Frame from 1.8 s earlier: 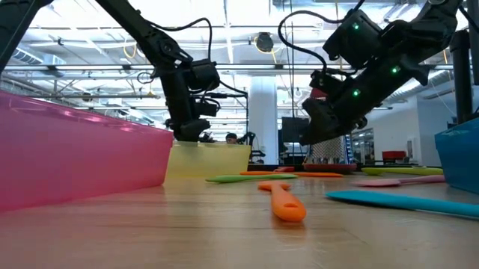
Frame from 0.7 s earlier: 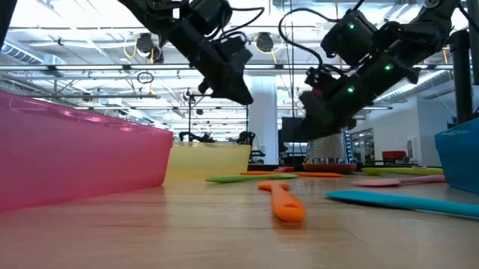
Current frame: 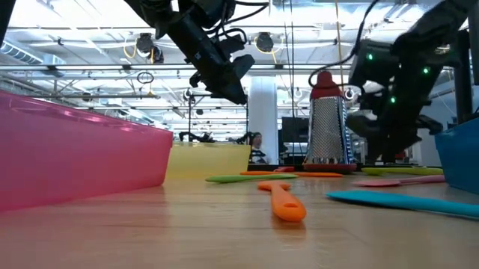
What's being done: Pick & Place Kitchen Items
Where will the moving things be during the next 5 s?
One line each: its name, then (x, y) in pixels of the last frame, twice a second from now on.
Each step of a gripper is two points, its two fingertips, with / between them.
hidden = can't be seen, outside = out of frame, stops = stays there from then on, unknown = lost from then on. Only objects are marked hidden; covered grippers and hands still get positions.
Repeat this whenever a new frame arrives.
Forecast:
yellow-green spoon: (403, 171) (403, 171) (403, 171) (398, 170) (379, 161) (344, 101) (325, 63) (322, 69) (328, 44) (332, 16) (327, 15)
light pink spatula: (399, 181) (396, 181) (394, 181) (394, 181) (384, 179) (345, 171) (337, 179) stops
robot's left gripper: (240, 102)/(245, 102) (239, 103)/(244, 103) (237, 106)/(242, 105) (238, 105)/(243, 105) (238, 105)/(244, 104) (242, 102)/(248, 101) (269, 98)/(275, 97) (320, 74)/(325, 69) (316, 73)/(321, 68) (324, 20)/(328, 13) (323, 21)/(327, 15)
robot's right gripper: (369, 159)/(380, 158) (374, 172)/(384, 171) (376, 159)/(387, 159) (381, 177)/(390, 176) (371, 173)/(372, 173) (317, 98)/(317, 99) (312, 55)/(312, 56) (286, 47)/(286, 49) (301, 13)/(300, 15) outside outside

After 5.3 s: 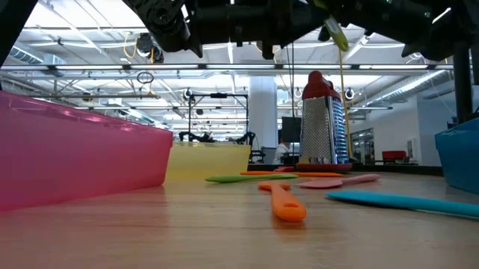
yellow-green spoon: (325, 13) (325, 13) (326, 20) (319, 33) (308, 40) (307, 42) (306, 36) (302, 45) (279, 74) (235, 80) (202, 137)
robot's left gripper: (322, 19)/(326, 12) (320, 9)/(324, 3) (324, 26)/(325, 23) (321, 43)/(323, 40) (306, 50)/(308, 47) (308, 39)/(311, 36) (309, 24)/(311, 21) (305, 43)/(306, 41) (287, 70)/(288, 69) (231, 86)/(232, 86) (204, 148)/(206, 148)
robot's right gripper: outside outside outside outside/(292, 0) (292, 11)/(292, 12) (292, 14)/(291, 15) (292, 10)/(292, 11) (290, 19)/(290, 22) (294, 27)/(294, 33) (306, 52)/(306, 60) (312, 70)/(312, 77)

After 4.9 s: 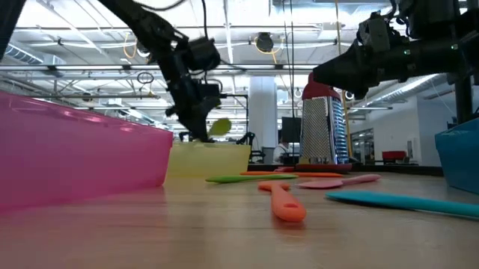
metal box grater with red handle: (323, 127) (323, 127) (323, 127) (323, 127) (323, 127) (323, 127) (323, 127) (323, 127) (323, 127) (330, 127) (358, 125)
robot's left gripper: (204, 139)/(206, 139) (198, 170)/(200, 170) (198, 168)/(200, 168) (196, 162)/(202, 164) (233, 101)/(239, 99) (275, 105)/(282, 101) (288, 133)/(297, 130) (280, 161)/(289, 160) (276, 166)/(285, 166) (268, 178)/(274, 179) (267, 170)/(272, 171)

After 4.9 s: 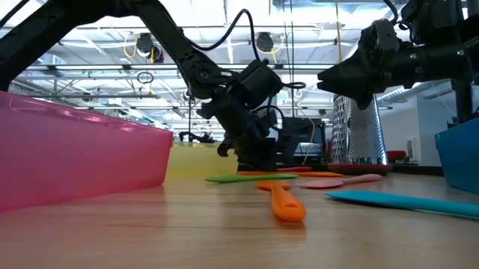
thin red utensil: (288, 170) (283, 139) (248, 111) (197, 116) hidden hidden hidden hidden hidden hidden hidden
robot's left gripper: (267, 176)/(272, 177) (264, 139)/(269, 139) (227, 101)/(230, 103) (176, 94)/(179, 95) (159, 138)/(161, 139) (163, 146)/(165, 148) (163, 146)/(164, 148) (164, 144)/(164, 149) (129, 122)/(123, 126) (77, 156)/(59, 160) (95, 174)/(77, 179)

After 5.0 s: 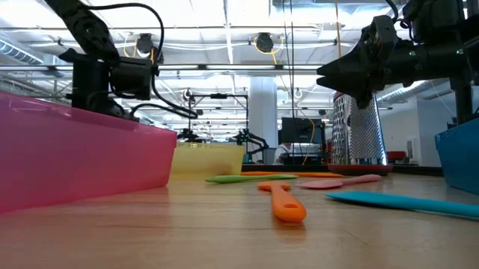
pink plastic bin: (80, 153) (82, 153) (83, 153) (84, 153) (88, 153) (90, 153) (95, 153) (101, 153) (108, 152) stops
robot's left gripper: (95, 174)/(77, 179) (83, 182)/(79, 183) (85, 177)/(85, 177) (92, 175)/(85, 177) (97, 178)/(86, 181) (96, 176)/(96, 176) (107, 174)/(106, 174) (126, 165)/(115, 169) (129, 159)/(114, 163) (119, 172)/(106, 178) (121, 183)/(114, 186)

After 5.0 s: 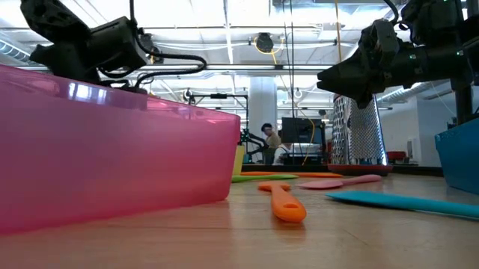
red silicone spatula: hidden hidden hidden hidden (218, 73) (238, 51) (243, 59) (248, 66) (283, 55) (326, 43) (406, 26)
robot's left gripper: (121, 183)/(114, 186) (133, 175)/(133, 175) (153, 160)/(153, 160) (196, 112)/(196, 112) (241, 20)/(241, 20) (252, 9)/(252, 9) (260, 17)/(261, 17) (260, 19)/(260, 19) (254, 36)/(255, 36) (249, 48)/(249, 47) (247, 53)/(247, 52)
robot's right gripper: (316, 74)/(315, 82) (316, 74)/(315, 82) (316, 73)/(315, 81) (316, 73)/(315, 81) (314, 34)/(311, 43) (266, 14)/(264, 25) (257, 10)/(255, 17) (256, 17)/(256, 19) (268, 30)/(268, 30) outside outside

